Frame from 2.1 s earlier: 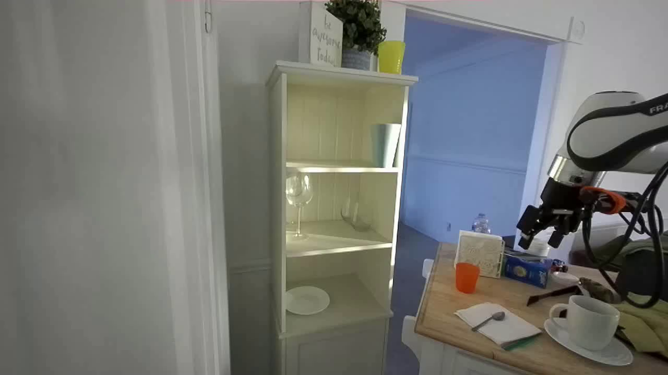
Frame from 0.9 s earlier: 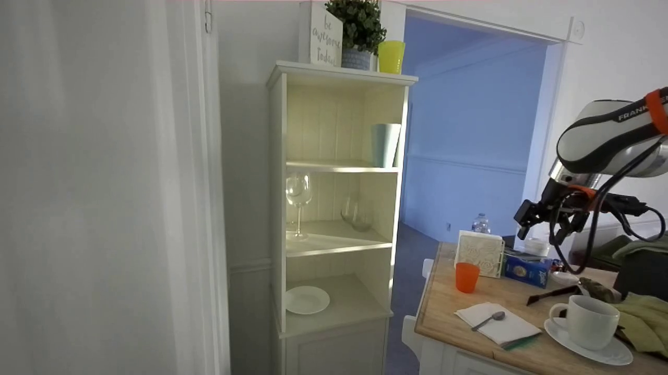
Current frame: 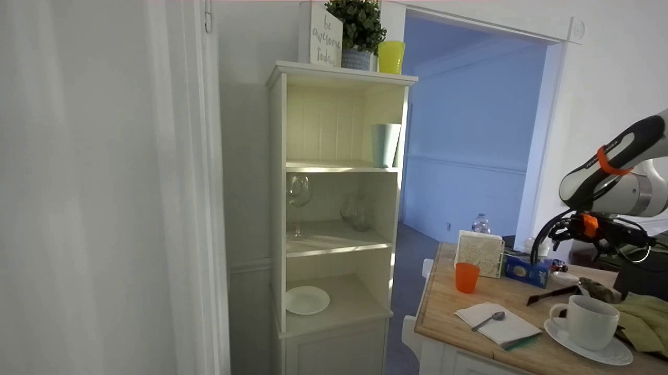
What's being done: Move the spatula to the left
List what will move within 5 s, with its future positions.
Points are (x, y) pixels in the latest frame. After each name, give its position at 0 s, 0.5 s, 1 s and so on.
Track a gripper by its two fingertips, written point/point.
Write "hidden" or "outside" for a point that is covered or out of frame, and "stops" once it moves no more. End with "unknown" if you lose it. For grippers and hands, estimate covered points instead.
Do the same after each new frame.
gripper: (592, 260)/(556, 250) (595, 270)/(560, 260) (594, 271)/(559, 261) (598, 280)/(564, 271) (600, 290)/(566, 281) (593, 293)/(565, 285) (589, 294)/(567, 288) (587, 295)/(570, 290) (594, 295)/(573, 290) (593, 297)/(576, 292) (589, 297)/(575, 293)

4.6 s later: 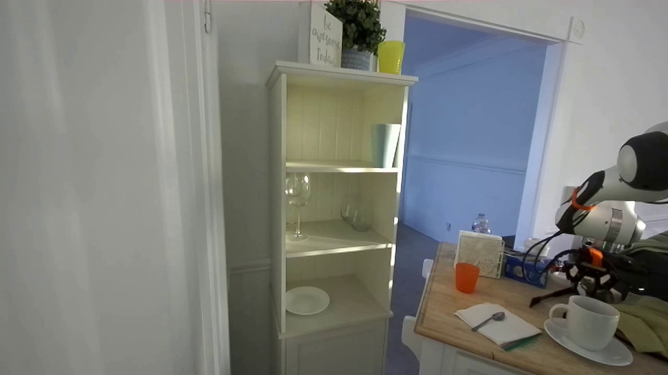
black spatula with metal handle: (591, 300) (591, 300) (592, 299) (594, 297) (599, 277) (572, 268) (545, 258) (521, 251) (503, 248) (488, 246) (488, 246)
gripper: (592, 297)/(575, 292) (588, 297)/(575, 293) (583, 296)/(576, 294) (591, 286)/(583, 283) (592, 267)/(584, 265) (574, 254)/(567, 252) (562, 259)/(556, 256) (549, 256)/(545, 253) (520, 250)/(518, 248) (510, 250)/(507, 248) (510, 250)/(508, 248)

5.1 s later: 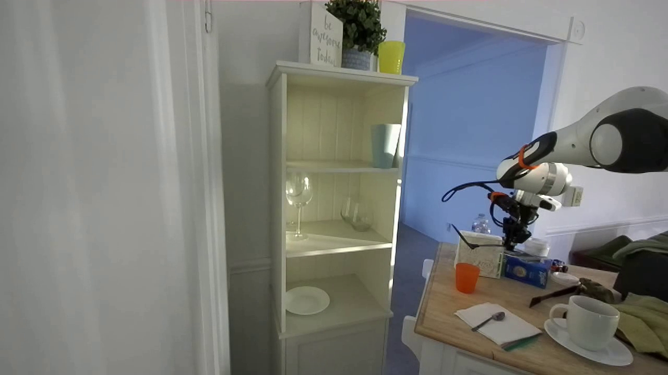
black spatula with metal handle: (488, 246) (488, 248) (488, 249) (481, 252) (476, 256) (475, 265) (475, 270) (475, 273) stops
gripper: (510, 250)/(508, 248) (510, 252)/(507, 249) (509, 256)/(507, 253) (499, 260)/(498, 258) (492, 263)/(491, 261) (490, 272)/(490, 269) (492, 277)/(492, 275) (493, 279)/(493, 277) (492, 282)/(491, 279) (491, 283)/(491, 277) (500, 282)/(498, 271)

